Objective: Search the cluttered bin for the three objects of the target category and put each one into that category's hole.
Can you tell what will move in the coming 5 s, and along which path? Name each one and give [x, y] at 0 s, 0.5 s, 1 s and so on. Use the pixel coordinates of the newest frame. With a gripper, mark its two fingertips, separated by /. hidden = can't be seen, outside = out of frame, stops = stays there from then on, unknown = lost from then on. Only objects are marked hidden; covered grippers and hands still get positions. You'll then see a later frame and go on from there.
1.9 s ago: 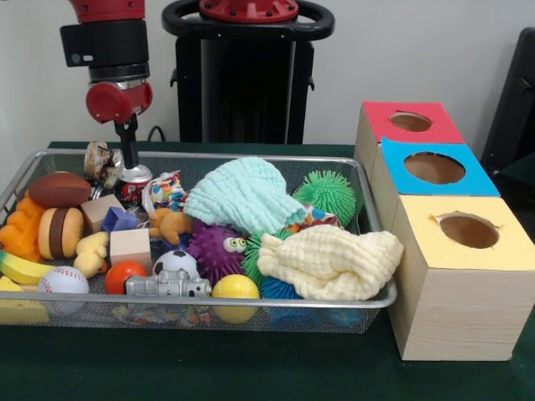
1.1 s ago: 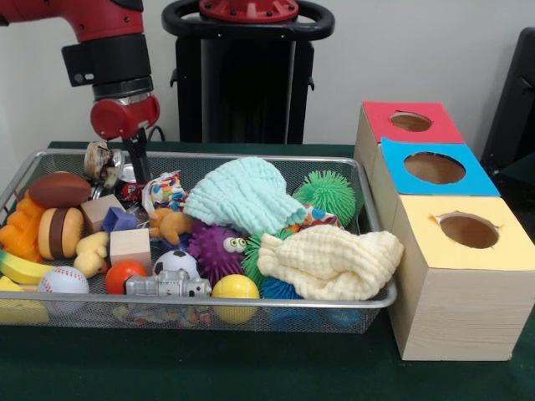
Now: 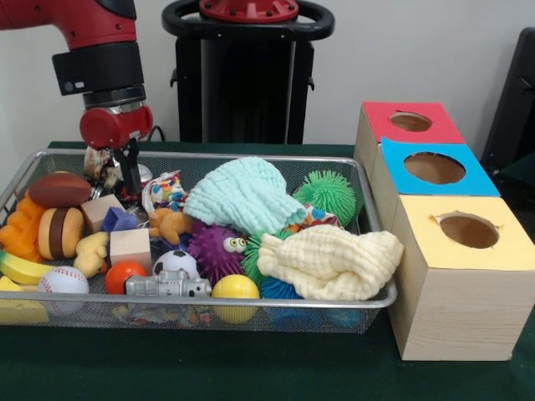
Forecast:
crushed beige and silver can: [103, 165] [103, 165] [103, 165] hidden [108, 165] [108, 165] [108, 165] [108, 165] [108, 165] [111, 164] [126, 159]
gripper: [138, 194]/[138, 194] [127, 205]/[127, 205] [130, 217]/[130, 217] [114, 223]/[114, 223] [106, 220]/[106, 220] [95, 212]/[95, 212] [85, 197]/[85, 197] [87, 193]/[87, 193] [85, 189]/[85, 189] [87, 185]/[87, 185] [116, 177]/[116, 177]

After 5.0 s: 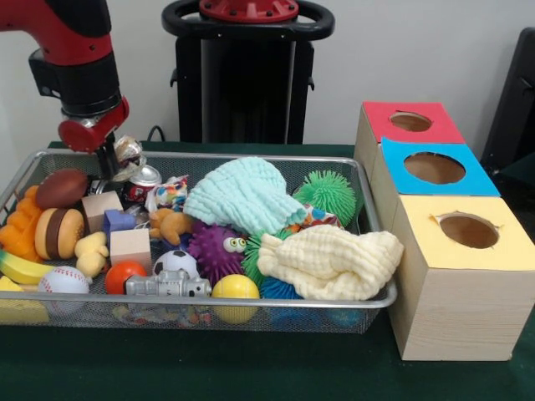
crushed beige and silver can: [126, 159] [132, 174] [142, 177] [139, 182] stops
red soda can: [142, 184] [161, 185] [174, 186] stops
multicolored patterned cloth: [169, 195] [179, 197] [183, 200] [182, 199] [181, 199] [181, 199] [181, 199] [182, 199] [186, 198] [185, 195] [183, 194]
gripper: [116, 177]/[116, 177] [143, 171]/[143, 171] [155, 170]/[155, 170] [150, 179]/[150, 179] [150, 189]/[150, 189] [154, 184]/[146, 196] [154, 184]/[146, 197] [164, 191]/[156, 203] [179, 200]/[172, 211] [180, 209]/[178, 219] [165, 215]/[165, 224]

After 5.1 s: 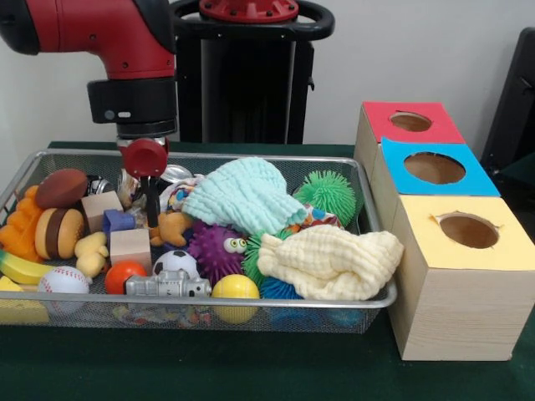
gripper: [157, 216]/[157, 225] [138, 220]/[137, 230] [133, 219]/[131, 229] [138, 219]/[136, 230] [137, 220]/[135, 231] [136, 217]/[135, 230] [128, 205]/[123, 218] [99, 196]/[90, 209] [105, 199]/[95, 212] [105, 199]/[94, 212] [127, 185]/[117, 198]

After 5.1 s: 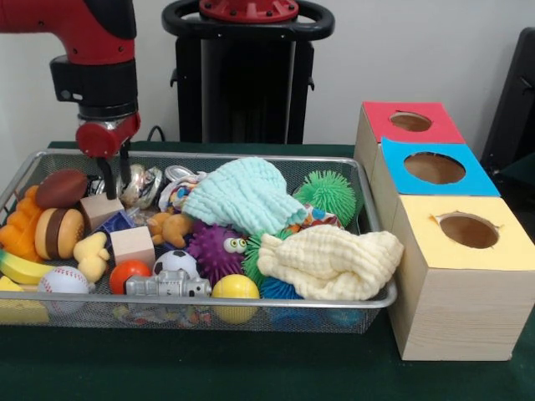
gripper: [126, 187]/[116, 199] [144, 163]/[138, 175] [148, 162]/[142, 174] [155, 168]/[149, 179] [163, 173]/[158, 185] [167, 178]/[162, 189] [159, 183]/[153, 193] [161, 196]/[155, 207] [184, 205]/[183, 217] [184, 206]/[183, 218] [177, 205]/[176, 216]

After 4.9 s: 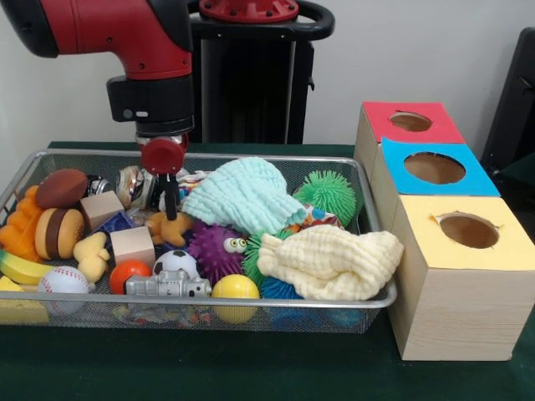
gripper: [179, 206]/[178, 217] [167, 204]/[165, 214] [158, 203]/[155, 213] [154, 206]/[151, 216] [143, 212]/[142, 223] [139, 213]/[139, 225] [127, 215]/[125, 228] [121, 207]/[118, 222] [121, 204]/[115, 219] [115, 193]/[106, 207] [116, 191]/[104, 205]

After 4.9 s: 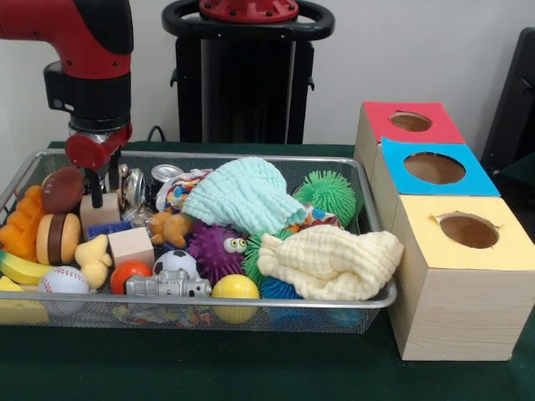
crushed beige and silver can: [126, 185] [128, 185] [137, 185] [143, 185] [143, 186] [135, 186] [126, 186] stops
gripper: [115, 191]/[103, 205] [129, 191]/[117, 205] [142, 191]/[131, 206] [148, 194]/[137, 208] [148, 195]/[137, 209] [150, 202]/[141, 215] [161, 209]/[153, 222] [167, 212]/[163, 225] [163, 212]/[160, 225] [151, 211]/[149, 224] [146, 209]/[145, 223]

